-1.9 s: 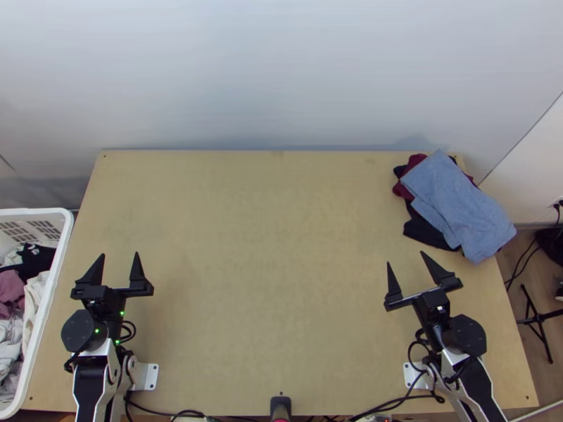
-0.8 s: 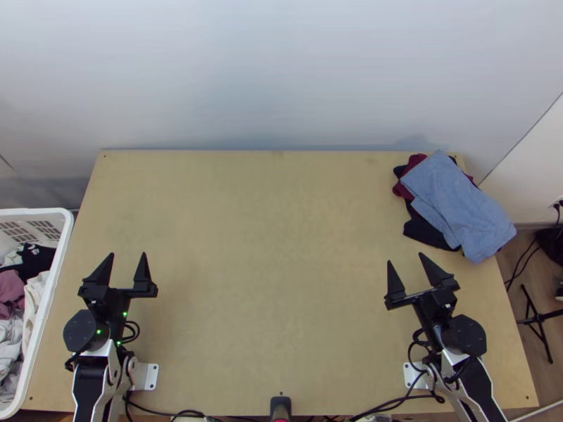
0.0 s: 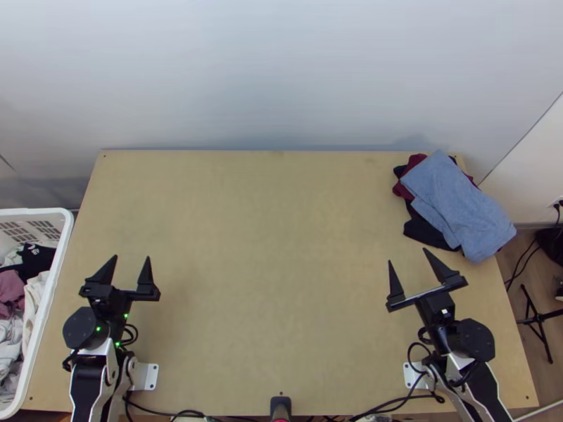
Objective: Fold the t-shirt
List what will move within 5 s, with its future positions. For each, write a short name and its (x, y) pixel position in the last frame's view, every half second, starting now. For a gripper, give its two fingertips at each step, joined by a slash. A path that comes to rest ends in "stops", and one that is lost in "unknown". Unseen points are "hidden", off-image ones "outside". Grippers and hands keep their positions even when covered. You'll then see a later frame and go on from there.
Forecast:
mauve printed t-shirt: (10, 292) (10, 292) (10, 292) (10, 292) (10, 292) (10, 292) (10, 293) (10, 295) (11, 295) (11, 293) (27, 280)
robot's left gripper: (119, 255)/(153, 258) (81, 226)/(119, 225) outside/(28, 262) outside outside/(8, 313) outside/(18, 303) outside/(14, 302) outside/(5, 308) (1, 314)/(1, 314) outside (21, 256)/(21, 256)
robot's right gripper: (387, 260)/(424, 247) (391, 238)/(431, 224) (399, 189)/(440, 182) (406, 162)/(448, 160) (408, 158)/(450, 156) (401, 149)/(443, 145) (397, 147)/(440, 143) (395, 148)/(437, 144) (396, 147)/(437, 143) (397, 147)/(439, 143) (412, 159)/(456, 155)

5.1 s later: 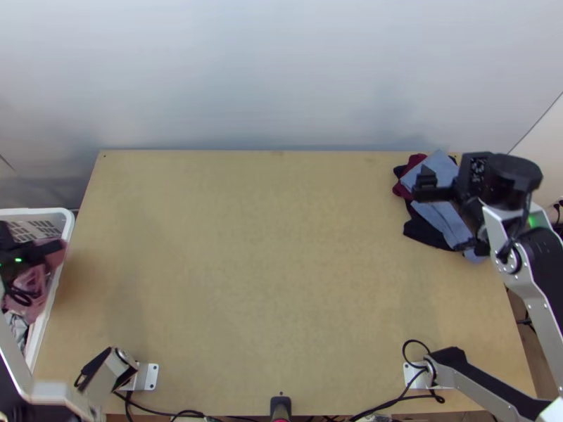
mauve printed t-shirt: (31, 277) (90, 273) (141, 270) (185, 268) (229, 266) stops
robot's left gripper: (36, 251)/(36, 251) (109, 241)/(109, 241) (198, 228)/(198, 228) (319, 226)/(319, 226) (349, 239)/(372, 264) (300, 259)/(317, 282) (229, 226)/(252, 244) (171, 219)/(201, 232) (143, 236)/(175, 245) (129, 246)/(162, 252) (128, 247)/(161, 252)
robot's right gripper: (417, 164)/(462, 160) (443, 189)/(489, 189) (455, 216)/(502, 218) (484, 253)/(533, 262) (486, 262)/(533, 274) (469, 242)/(514, 248) (407, 239)/(443, 228) (352, 248)/(378, 233) (323, 251)/(342, 236) (311, 235)/(326, 223) (324, 239)/(336, 230)

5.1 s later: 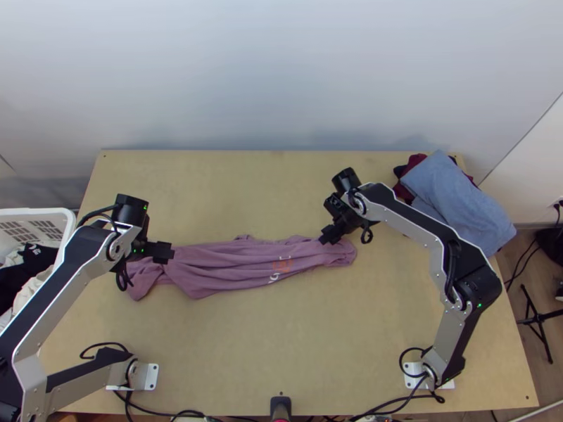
mauve printed t-shirt: (229, 266) (230, 265) (236, 258) (245, 265) (247, 266) (247, 265) (247, 264) (245, 256) (243, 245) (255, 269) (260, 281)
robot's left gripper: (128, 247)/(161, 252) (125, 247)/(158, 252) (113, 240)/(146, 244) (122, 234)/(152, 241) (142, 233)/(169, 235) (159, 234)/(177, 234) (168, 231)/(173, 231) (116, 185)/(119, 184) (96, 183)/(99, 182) (141, 254)/(144, 254) (151, 272)/(154, 273)
robot's right gripper: (325, 240)/(336, 232) (330, 236)/(330, 235) (347, 209)/(348, 208) (366, 227)/(366, 227) (364, 229)/(365, 229) (366, 231)/(366, 231) (366, 233)/(367, 233) (396, 192)/(397, 192) (389, 223)/(389, 223) (379, 297)/(379, 297) (374, 307)/(380, 298)

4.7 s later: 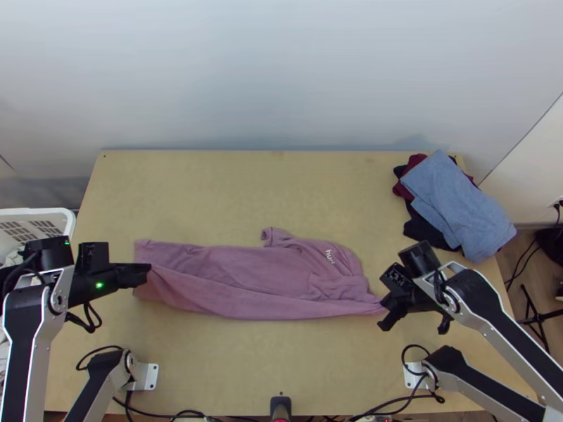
mauve printed t-shirt: (257, 280) (261, 281) (262, 282) (262, 282) (262, 282) (258, 260) (364, 249) (400, 269) (390, 283) (396, 282) (398, 282)
robot's left gripper: (148, 266)/(151, 266) (152, 273)/(155, 273) (151, 272)/(155, 272) (150, 271)/(154, 271) (149, 269)/(153, 270) (132, 239)/(136, 240) (83, 183)/(89, 183) (104, 202)/(109, 203) (202, 207)/(228, 221) (308, 219)/(330, 245) (335, 239)/(346, 266)
robot's right gripper: (380, 303)/(380, 303) (371, 309)/(383, 294) (365, 310)/(377, 296) (363, 319)/(373, 306) (364, 316)/(365, 315) (369, 266)/(369, 266) (508, 187)/(508, 187) (488, 275)/(488, 275) (462, 269)/(462, 269) (476, 252)/(476, 252) (477, 250)/(477, 250)

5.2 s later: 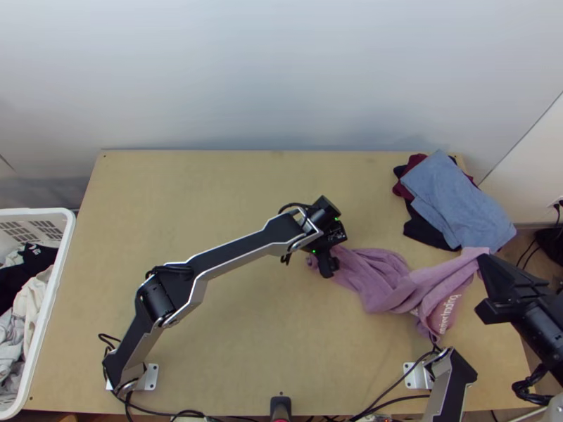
mauve printed t-shirt: (398, 282) (402, 280) (403, 280) (403, 280) (403, 280) (403, 280) (404, 277) (396, 260) (379, 244) (374, 261) (374, 262)
robot's left gripper: (332, 240)/(340, 266) (333, 233)/(338, 257) (334, 238)/(338, 261) (332, 247)/(335, 270) (330, 245)/(333, 263) (331, 250)/(332, 254) (335, 241)/(336, 243) (303, 186)/(305, 188) (264, 163)/(266, 164) (273, 231)/(274, 233) (267, 249)/(277, 264)
robot's right gripper: (478, 249)/(478, 249) (485, 242)/(485, 242) (486, 240)/(486, 240) (487, 239)/(487, 239) (487, 239)/(487, 239) (488, 238)/(488, 238) (488, 238)/(488, 238) (496, 228)/(496, 228) (485, 211)/(485, 211) (466, 215)/(466, 215) (461, 219)/(461, 219)

